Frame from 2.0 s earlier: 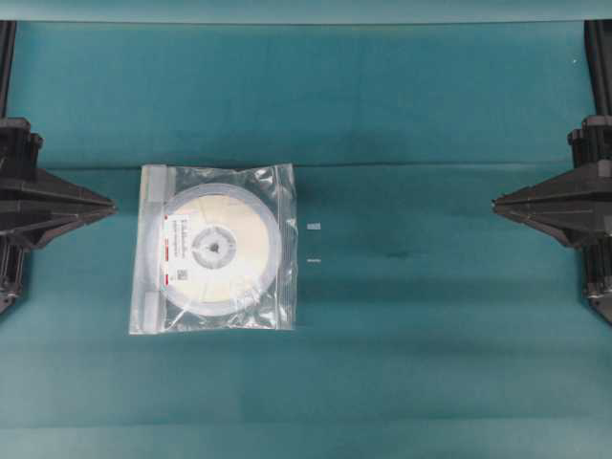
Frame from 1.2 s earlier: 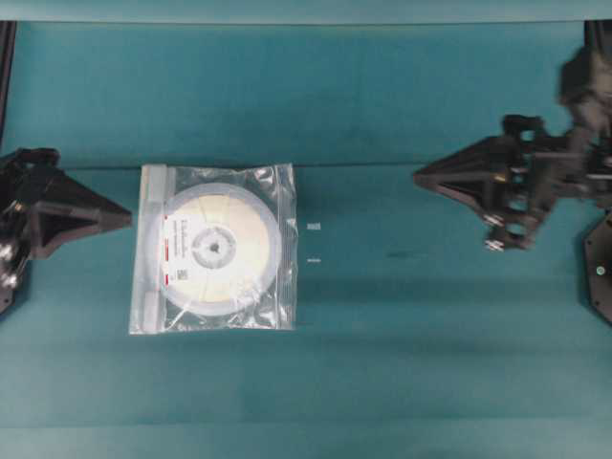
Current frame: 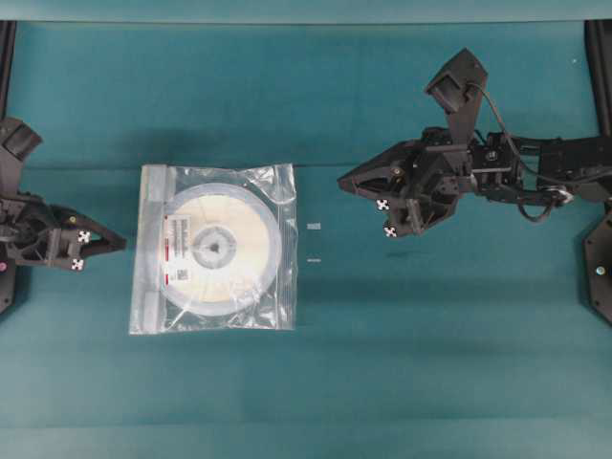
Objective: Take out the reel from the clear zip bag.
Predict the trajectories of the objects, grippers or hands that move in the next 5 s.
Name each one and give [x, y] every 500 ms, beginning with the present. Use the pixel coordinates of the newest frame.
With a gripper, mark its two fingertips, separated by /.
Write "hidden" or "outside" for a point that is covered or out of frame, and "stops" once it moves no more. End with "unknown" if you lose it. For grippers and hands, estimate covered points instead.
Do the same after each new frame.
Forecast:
robot's left gripper: [148, 245]/[152, 249] [148, 246]/[173, 258] [177, 242]/[200, 254] [183, 243]/[195, 249] [173, 247]/[174, 247] stops
robot's right gripper: [347, 177]/[348, 175] [352, 185]/[354, 183] [356, 191]/[358, 189] [358, 193]/[359, 190] [370, 216]/[373, 214] [304, 242]/[337, 223] [281, 246]/[312, 229] [278, 249]/[310, 232] [288, 254]/[319, 238] [266, 239]/[297, 224] [263, 238]/[295, 224]

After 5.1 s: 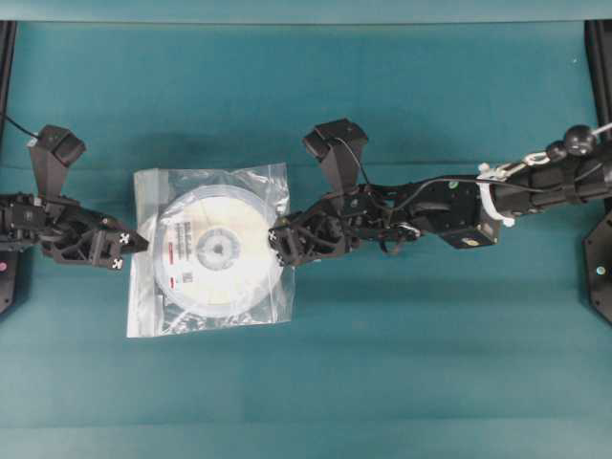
white component reel: [218, 251] [214, 252] [209, 254] [208, 255] [218, 255] [236, 255] [256, 255] [274, 253] [291, 253] [308, 255] [323, 255]
robot's right gripper: [262, 238]/[294, 224] [248, 239]/[280, 225] [237, 239]/[269, 225] [255, 236]/[260, 234] [262, 234]/[266, 233] [290, 236]/[293, 234] [310, 237]/[313, 236] [332, 237]/[335, 236] [348, 239]/[351, 237] [364, 241]/[367, 239] [379, 241]/[382, 240]

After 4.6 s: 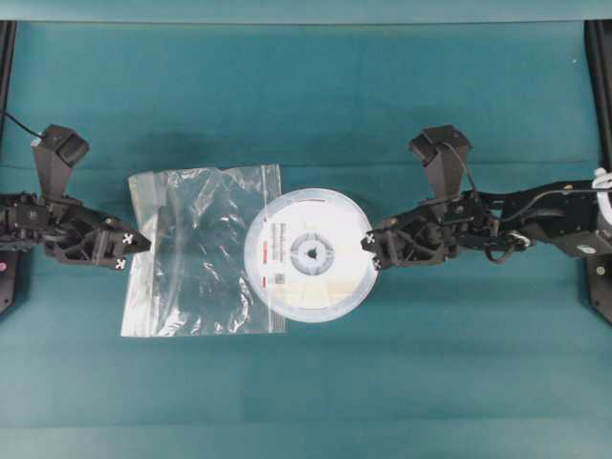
white component reel: [312, 255] [326, 255] [341, 254] [354, 253] [361, 252] [363, 252] [365, 252] stops
robot's left gripper: [178, 246]/[178, 247] [178, 246]/[179, 247] [181, 246]/[181, 247] [181, 246]/[182, 247] [181, 246]/[182, 247] [181, 246]/[182, 246] [181, 246]/[182, 247] [181, 246]/[182, 247] [172, 245]/[183, 251] [172, 236]/[194, 253] [151, 221]/[167, 253]
robot's right gripper: [367, 241]/[371, 239] [381, 242]/[385, 240] [396, 241]/[400, 240] [410, 240]/[413, 239] [419, 239]/[422, 238] [420, 239]/[423, 238] [421, 242]/[428, 240] [411, 253]/[450, 242] [412, 245]/[448, 235] [412, 239]/[446, 228] [419, 231]/[446, 210]

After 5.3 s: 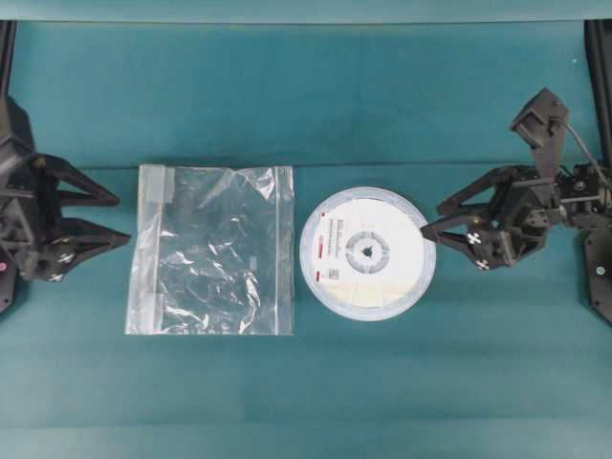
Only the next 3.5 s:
robot's left gripper: [139, 205]/[147, 248] [128, 195]/[131, 247] [123, 191]/[125, 244] stops
robot's right gripper: [426, 233]/[448, 200] [444, 240]/[454, 184] [468, 246]/[472, 183] [479, 245]/[483, 181] stops

